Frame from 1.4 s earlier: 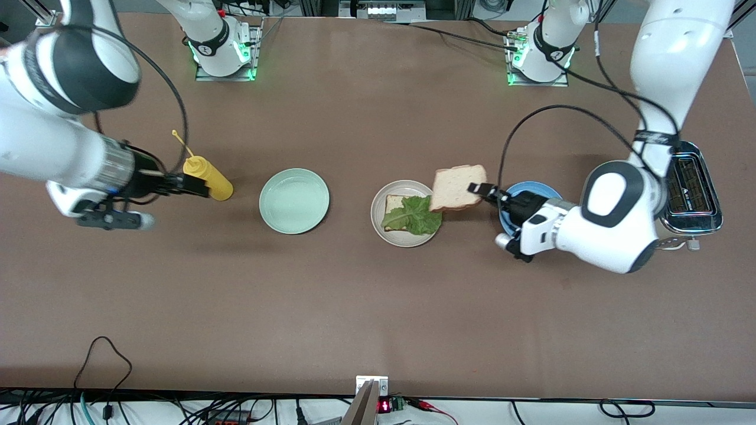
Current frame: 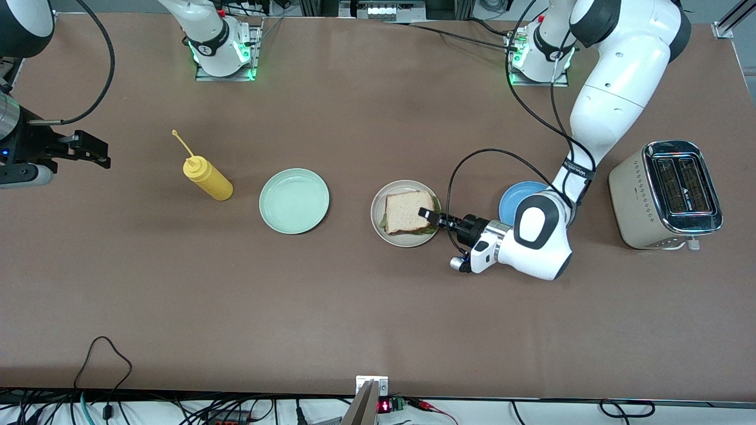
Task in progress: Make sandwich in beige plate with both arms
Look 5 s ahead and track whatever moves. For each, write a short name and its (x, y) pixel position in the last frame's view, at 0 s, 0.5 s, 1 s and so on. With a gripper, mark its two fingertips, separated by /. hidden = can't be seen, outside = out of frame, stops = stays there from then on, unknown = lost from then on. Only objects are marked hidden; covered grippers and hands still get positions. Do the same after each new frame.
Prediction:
robot's left gripper: (418, 211)/(420, 211) (423, 214)/(424, 214) (425, 217)/(431, 219) (447, 227)/(462, 232) (474, 232)/(491, 240) (504, 225)/(525, 237) (539, 226)/(569, 239) (590, 223)/(630, 234) (650, 186)/(698, 189) (639, 170)/(684, 170) (637, 157)/(682, 157)
robot's right gripper: (57, 169)/(106, 164) (66, 169)/(114, 163) (68, 165)/(116, 160) stops

